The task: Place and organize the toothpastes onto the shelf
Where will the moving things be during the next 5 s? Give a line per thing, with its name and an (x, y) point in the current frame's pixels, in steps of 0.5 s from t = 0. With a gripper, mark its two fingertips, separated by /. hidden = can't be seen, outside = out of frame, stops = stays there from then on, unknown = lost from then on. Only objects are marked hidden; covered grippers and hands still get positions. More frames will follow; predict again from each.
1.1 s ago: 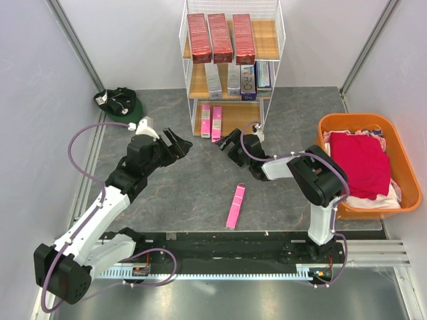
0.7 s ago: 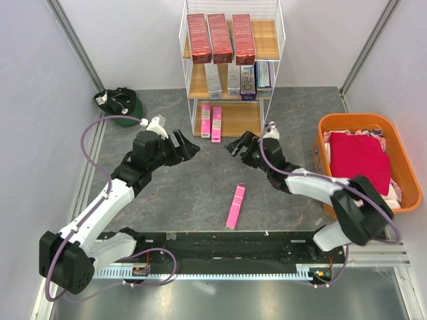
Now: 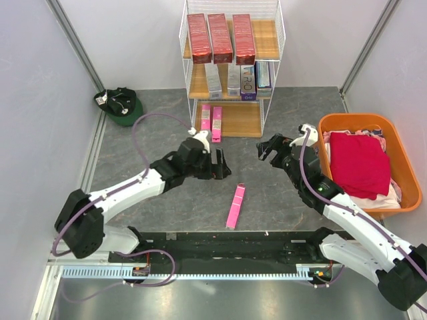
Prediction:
pink toothpaste box: (236, 206) (235, 206) (234, 206) (229, 201) (213, 190) (197, 176) (188, 162) (187, 161) (187, 161) (196, 157) (218, 152)
robot's left gripper: (211, 171)/(230, 172) (229, 183)/(248, 188) (233, 190)/(244, 194) (231, 187)/(238, 190) (214, 170)/(220, 170) (188, 161)/(192, 159) (183, 143)/(184, 141) (183, 142)/(183, 141) (184, 143)/(184, 141) (182, 144)/(185, 138) (153, 150)/(165, 140)
robot's right gripper: (258, 144)/(278, 149) (261, 146)/(281, 152) (265, 147)/(284, 153) (265, 147)/(285, 153) (255, 149)/(275, 154) (224, 170)/(243, 169) (203, 183)/(215, 182) (198, 183)/(203, 183) (199, 183)/(201, 183) (206, 178)/(209, 179) (225, 172)/(228, 173)

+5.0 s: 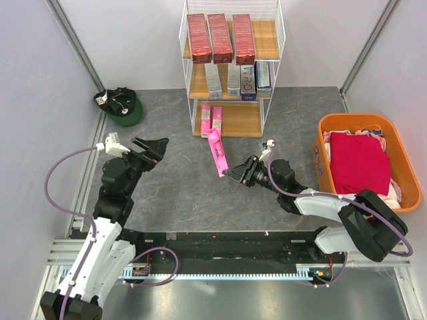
pink toothpaste box: (218, 153) (223, 148) (223, 137) (223, 127) (224, 120) stops
robot's left gripper: (155, 149)/(166, 139) (156, 155)/(169, 143) (161, 152)/(173, 142) (163, 151)/(175, 141) (166, 152)/(178, 142) (168, 152)/(180, 143) (168, 150)/(180, 142) (164, 148)/(179, 141) (152, 153)/(170, 145) (142, 161)/(161, 152) (140, 163)/(159, 154)
robot's right gripper: (223, 172)/(227, 174) (228, 167)/(231, 169) (228, 145)/(231, 148) (225, 136)/(228, 139) (222, 131)/(226, 136) (220, 132)/(231, 142) (227, 136)/(241, 145) (241, 130)/(260, 135) (258, 152)/(278, 156) (276, 162)/(297, 168) (278, 166)/(300, 173)

